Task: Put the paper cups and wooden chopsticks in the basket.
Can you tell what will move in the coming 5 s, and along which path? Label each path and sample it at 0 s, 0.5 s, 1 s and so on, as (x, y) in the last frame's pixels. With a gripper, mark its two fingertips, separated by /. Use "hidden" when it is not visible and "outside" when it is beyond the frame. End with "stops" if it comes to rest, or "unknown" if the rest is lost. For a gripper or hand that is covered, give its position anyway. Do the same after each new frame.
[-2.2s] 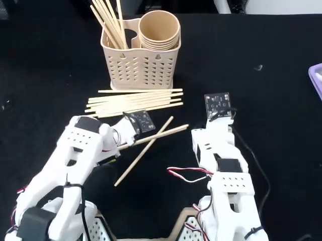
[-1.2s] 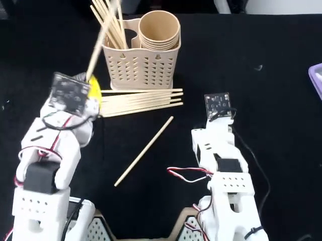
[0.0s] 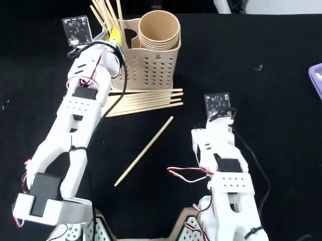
wooden chopstick: (114, 29) (115, 33) (117, 37) stops
wooden chopstick: (115, 29) (117, 32) (119, 35) stops
wooden chopstick: (144, 151) (144, 151) (144, 151) (144, 151) (144, 151) (144, 151) (144, 151) (144, 151) (142, 148) (139, 132) (141, 113)
left gripper: (110, 29)/(115, 29) (109, 29)/(119, 28) (108, 30)/(123, 27) (96, 52)/(114, 49) (78, 92)/(98, 91) (56, 164)/(74, 167) (61, 167)/(76, 169) stops
right gripper: (208, 141)/(214, 141) (208, 141)/(214, 141) (208, 141)/(214, 141) (208, 141)/(214, 141) (205, 140)/(211, 139) (184, 138)/(191, 133) (157, 146)/(162, 134) (149, 150)/(152, 138) (148, 146)/(148, 141) (147, 134)/(148, 129) (149, 115)/(151, 108)

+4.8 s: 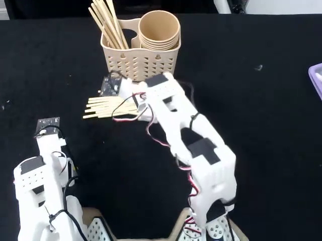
wooden chopstick: (141, 112) (141, 115) (143, 118) (148, 132) (149, 138) stops
wooden chopstick: (126, 110) (126, 111) (125, 116) (126, 119) (126, 119) (125, 118) stops
wooden chopstick: (140, 110) (141, 110) (141, 112) (143, 123) (142, 132) (140, 137) (134, 144) stops
wooden chopstick: (128, 105) (128, 106) (129, 111) (135, 124) (140, 127) (141, 126) (140, 127) (138, 126) (133, 109) (132, 104) (138, 122)
wooden chopstick: (138, 105) (139, 106) (139, 109) (146, 125) (148, 127) (147, 126) (146, 126) (145, 124) (138, 108) (135, 104) (141, 122)
right gripper: (149, 115)/(150, 110) (149, 116)/(152, 106) (151, 119)/(153, 109) (154, 131)/(156, 124) (157, 134)/(159, 128) (155, 133)/(157, 128) (154, 133)/(156, 128) (155, 132)/(157, 128) (154, 119)/(156, 114) (154, 116)/(156, 111) (155, 131)/(157, 127)

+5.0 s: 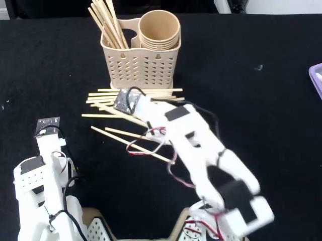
wooden chopstick: (133, 145) (133, 145) (133, 145) (132, 146) (131, 146) (120, 149) (114, 112) (114, 48) (113, 18) (118, 20) (119, 31)
wooden chopstick: (138, 122) (142, 131) stops
wooden chopstick: (141, 122) (144, 130) stops
right gripper: (155, 131)/(157, 127) (155, 136)/(159, 126) (142, 152)/(147, 141) (138, 152)/(142, 144) (134, 151)/(137, 146) (134, 156)/(136, 151) (136, 124)/(138, 120) (121, 55)/(126, 50) (102, 8)/(109, 3) (111, 8)/(118, 5) (114, 25)/(122, 21)

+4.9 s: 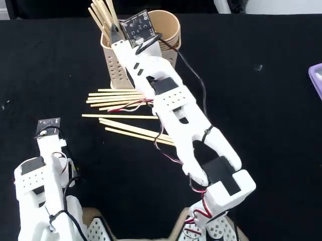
wooden chopstick: (149, 139) (149, 139) (149, 139) (149, 139) (149, 139) (150, 130) (148, 117) (132, 93) (113, 66) (106, 36) (103, 25)
wooden chopstick: (118, 30) (120, 34) stops
wooden chopstick: (143, 133) (143, 133) (143, 133) (143, 133) (143, 133) (145, 128) (142, 115) (128, 90) (111, 64) (104, 35) (101, 24)
wooden chopstick: (144, 131) (144, 131) (144, 131) (144, 131) (144, 131) (144, 127) (143, 114) (143, 115) (143, 120) (144, 132) (144, 132)
right gripper: (113, 24)/(120, 21) (115, 28)/(132, 22) (126, 74)/(141, 66) (133, 106)/(143, 95) (139, 137)/(146, 125) (144, 130)/(146, 125) (144, 118)/(147, 114) (131, 98)/(135, 93) (116, 74)/(121, 69) (99, 34)/(106, 30) (90, 14)/(96, 10)

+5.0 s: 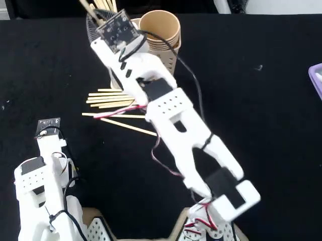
wooden chopstick: (103, 25) (112, 29) (115, 34) (117, 38) stops
wooden chopstick: (126, 116) (126, 116) (126, 116) (126, 116) (126, 116) (126, 116) (125, 117) (123, 118) (123, 118) (121, 122) (120, 126)
wooden chopstick: (101, 24) (110, 29) (112, 35) (113, 39) stops
right gripper: (90, 14)/(96, 10) (103, 24)/(109, 20) (105, 27)/(117, 21) (113, 40)/(129, 32) (131, 83)/(144, 74) (141, 125)/(149, 115) (142, 132)/(148, 120) (141, 135)/(146, 122) (139, 132)/(144, 119) (137, 129)/(142, 117) (135, 130)/(140, 119)

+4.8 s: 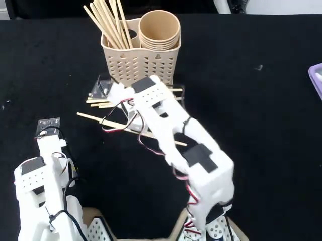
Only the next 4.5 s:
wooden chopstick: (120, 126) (120, 126) (120, 126) (125, 114) (108, 73) (109, 36) (109, 21) (110, 26) (113, 35) (115, 40)
wooden chopstick: (143, 133) (143, 133) (143, 133) (150, 126) (132, 89) (118, 48) (114, 29) (114, 32) (118, 36) (120, 37)
right gripper: (136, 128)/(140, 116) (135, 133)/(140, 122) (129, 132)/(131, 127) (135, 122)/(138, 117) (126, 88)/(129, 84) (104, 33)/(110, 29) (94, 6)/(102, 2) (97, 15)/(105, 11) (107, 23)/(120, 18) (119, 41)/(136, 34)

